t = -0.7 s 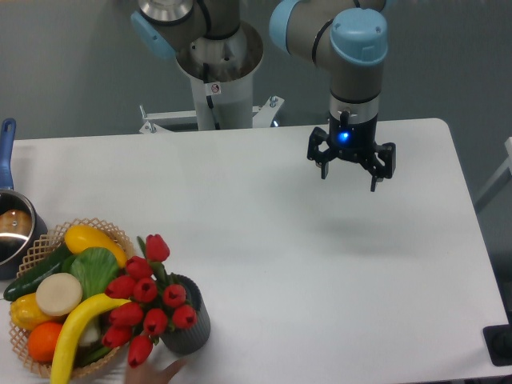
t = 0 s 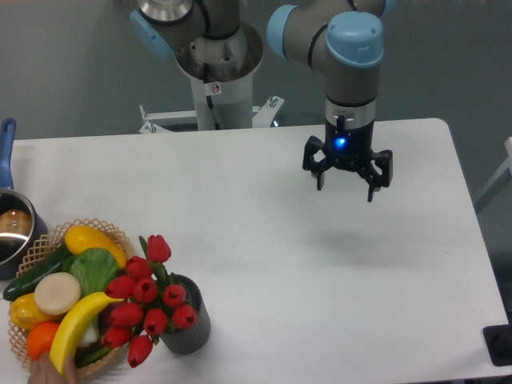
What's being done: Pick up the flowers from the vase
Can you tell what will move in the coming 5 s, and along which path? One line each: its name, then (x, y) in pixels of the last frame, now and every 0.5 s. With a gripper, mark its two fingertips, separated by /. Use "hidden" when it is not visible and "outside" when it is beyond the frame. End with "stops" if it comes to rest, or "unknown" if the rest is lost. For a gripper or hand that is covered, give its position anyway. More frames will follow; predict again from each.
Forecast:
red tulip bouquet: (149, 301) (149, 301) (149, 301) (149, 301) (148, 301) (141, 302) (132, 304) (134, 295) (142, 277) (162, 265) (205, 262)
dark gray ribbed vase: (183, 315) (183, 315) (183, 315) (183, 315) (183, 315) (179, 312) (173, 306) (169, 303) stops
gripper: (367, 198)/(321, 188) (329, 228)/(283, 212) (277, 258)/(234, 234) (229, 282)/(189, 247) (193, 308)/(157, 267) (164, 303)/(149, 284) (159, 293)/(159, 293) (161, 283)/(161, 283) (165, 263)/(165, 263) (169, 258)/(169, 258) (208, 251)/(208, 251)

